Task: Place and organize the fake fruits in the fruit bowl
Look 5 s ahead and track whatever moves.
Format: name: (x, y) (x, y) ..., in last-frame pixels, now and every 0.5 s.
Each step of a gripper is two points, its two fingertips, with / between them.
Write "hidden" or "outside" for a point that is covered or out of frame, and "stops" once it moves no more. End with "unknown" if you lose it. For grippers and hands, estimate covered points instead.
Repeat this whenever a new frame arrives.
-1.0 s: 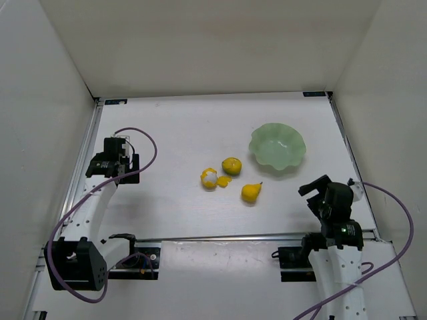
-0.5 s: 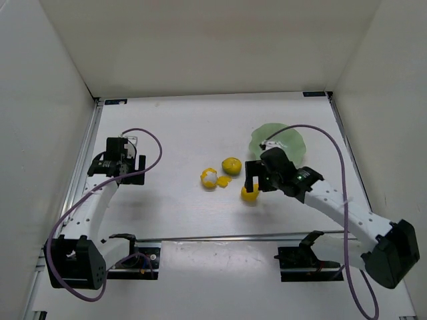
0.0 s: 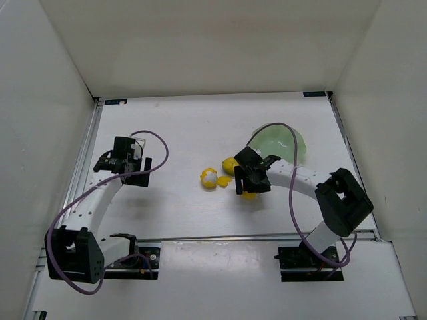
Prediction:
yellow pear: (251, 192) (248, 183) (272, 153) (268, 142) (267, 141) (268, 141) (268, 141) hidden (272, 135) hidden (272, 135)
partly peeled yellow citrus: (213, 179) (213, 179) (213, 179) hidden (216, 172) (213, 170) hidden (261, 144) (272, 152) stops
robot's left gripper: (121, 179)/(144, 183) (145, 164)/(165, 175) (190, 159)/(204, 176) (202, 169)/(212, 185) (208, 163)/(219, 180) (208, 165)/(216, 177) (226, 128)/(236, 140) (258, 123)/(272, 140) (215, 101)/(234, 113) (142, 120)/(163, 126) (138, 129)/(159, 135)
robot's right gripper: (240, 192)/(258, 191) (239, 185)/(253, 184) (268, 135)/(286, 144) (269, 134)/(289, 143) (274, 138)/(294, 148) (276, 141)/(296, 151) (292, 151)/(310, 165) (313, 145)/(331, 162) (267, 150)/(289, 155) (219, 153)/(240, 156) (222, 170)/(241, 174)

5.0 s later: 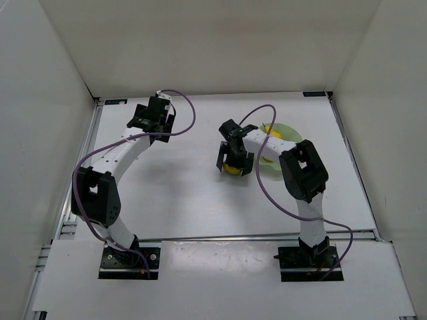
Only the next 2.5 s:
round yellow-green fruit: (232, 166) (230, 157) (284, 146) stops
robot's left gripper: (138, 129)/(159, 135) (137, 134)/(157, 141) (130, 142)/(150, 149) (119, 142)/(140, 147) (91, 167)/(115, 165) (90, 170)/(113, 167)
robot's right gripper: (222, 170)/(242, 174) (221, 159)/(234, 161) (273, 139)/(292, 149) (306, 123)/(327, 137) (309, 174)/(327, 191) (306, 169)/(322, 187)

